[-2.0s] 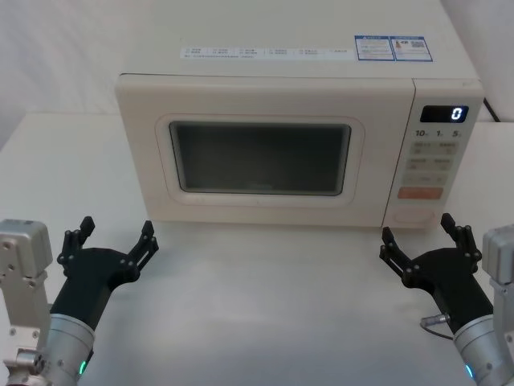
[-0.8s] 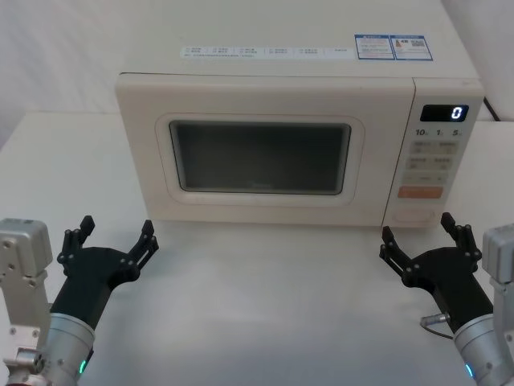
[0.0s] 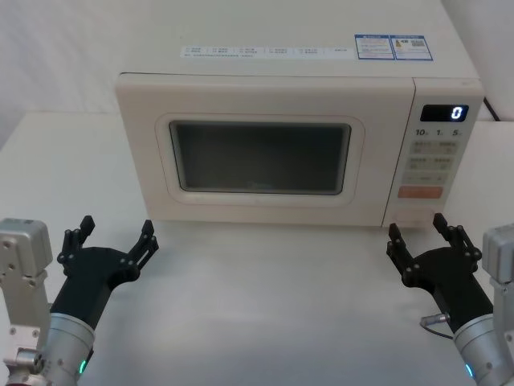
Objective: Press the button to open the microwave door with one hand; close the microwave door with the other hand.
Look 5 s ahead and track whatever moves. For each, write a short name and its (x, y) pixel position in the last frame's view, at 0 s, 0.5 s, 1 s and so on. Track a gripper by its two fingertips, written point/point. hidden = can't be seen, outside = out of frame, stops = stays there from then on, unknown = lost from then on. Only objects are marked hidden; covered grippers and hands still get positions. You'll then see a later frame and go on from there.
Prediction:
right black gripper: (394, 226)/(438, 216) (407, 224)/(426, 220) (415, 224)/(422, 224) (416, 225)/(423, 224) (421, 226)/(427, 225) (419, 228)/(425, 227) (415, 227)/(421, 226) (414, 222)/(421, 221) (414, 218)/(421, 217) (414, 213)/(420, 212) (412, 210)/(418, 210)

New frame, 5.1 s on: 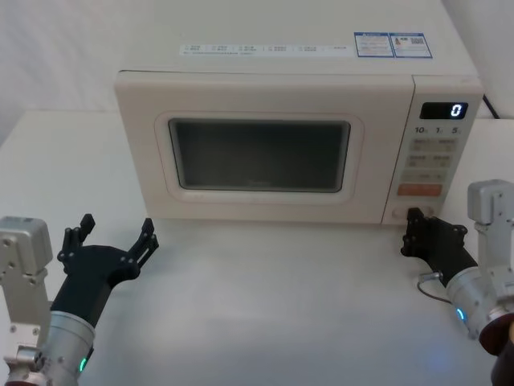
white microwave door with window: (264, 148) (264, 148) (264, 148) (264, 153) (250, 188) (219, 229) (197, 232) (175, 235) (162, 236) stops
right black gripper: (411, 210)/(418, 209) (411, 208)/(417, 207) (410, 208)/(417, 207) (408, 209)/(415, 208) (405, 209)/(412, 208) (409, 212)/(416, 211) (418, 215)/(428, 212) (428, 218)/(440, 214) (430, 222)/(453, 214) (426, 229)/(469, 213) (426, 235)/(478, 217)

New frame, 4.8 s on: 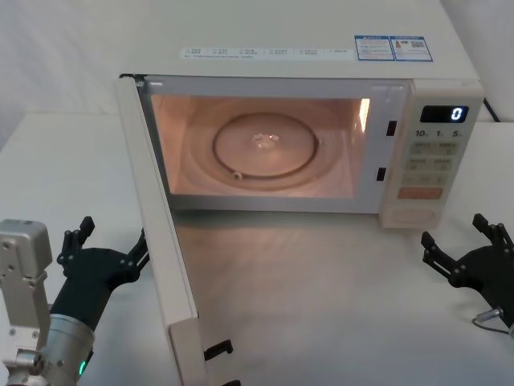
left black gripper: (89, 220)/(148, 224) (89, 220)/(148, 224) (89, 220)/(148, 224) (89, 220)/(148, 224) (89, 219)/(148, 223) (89, 219)/(148, 223) (89, 219)/(148, 223) (90, 218)/(146, 222) (92, 218)/(144, 222) (103, 217)/(133, 219) (112, 220)/(122, 221)

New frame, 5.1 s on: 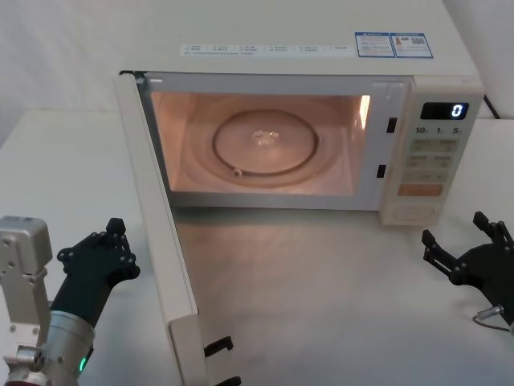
white microwave door with window: (162, 236) (162, 236) (162, 236) (162, 236) (162, 236) (179, 236) (199, 235) (225, 222) (255, 199) (264, 179) (265, 167)
left black gripper: (113, 220)/(120, 221) (113, 222)/(120, 223) (106, 221)/(113, 222) (88, 216)/(95, 217) (70, 210)/(78, 212) (100, 198)/(107, 200) (141, 183)/(148, 188) (184, 171)/(191, 176) (229, 160)/(235, 164) (248, 141)/(255, 145) (263, 124)/(269, 127)

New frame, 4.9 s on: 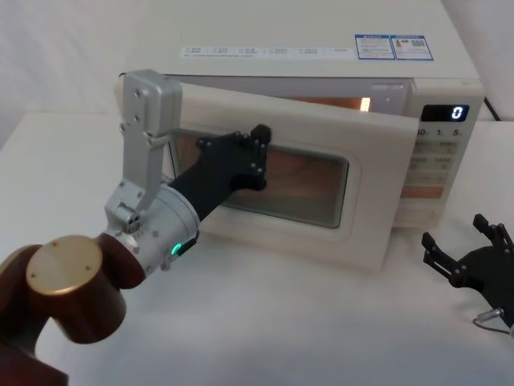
white microwave door with window: (265, 169) (265, 158) (265, 153) (264, 150) stops
left black gripper: (262, 127)/(268, 130) (266, 112)/(272, 115) (267, 109)/(274, 112) (267, 105)/(274, 108) (267, 103)/(273, 106) (262, 110)/(269, 113) (253, 132)/(264, 136) (211, 158)/(241, 168) (170, 189)/(217, 201) (143, 224)/(196, 235) (141, 228)/(194, 239)

